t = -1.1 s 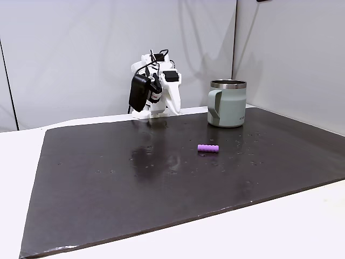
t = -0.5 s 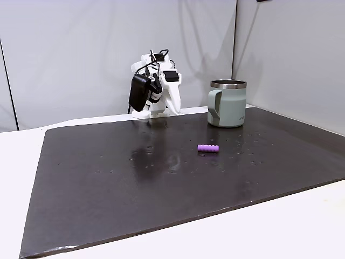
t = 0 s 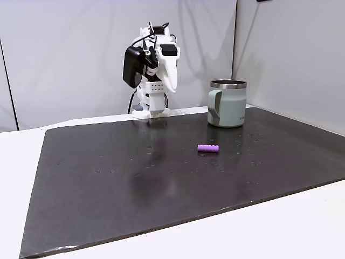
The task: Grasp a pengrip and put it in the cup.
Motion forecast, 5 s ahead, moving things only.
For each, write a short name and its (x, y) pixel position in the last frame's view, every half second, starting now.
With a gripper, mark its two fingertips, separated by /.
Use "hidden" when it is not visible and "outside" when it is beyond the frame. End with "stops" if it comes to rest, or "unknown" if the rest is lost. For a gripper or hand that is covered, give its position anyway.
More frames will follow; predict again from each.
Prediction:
purple pen grip: (208, 148) (208, 148) (208, 148) (208, 148) (208, 148) (208, 148) (207, 146) (208, 121) (211, 90) hidden hidden
white robot gripper: (175, 90)/(174, 92) (175, 109)/(174, 107) (175, 128)/(174, 123) (185, 144)/(183, 136) (206, 143)/(201, 136) (208, 155)/(204, 147) (207, 149)/(205, 146) (208, 123)/(206, 121) (216, 88)/(212, 88) (229, 79)/(218, 81) (242, 70)/(225, 75)

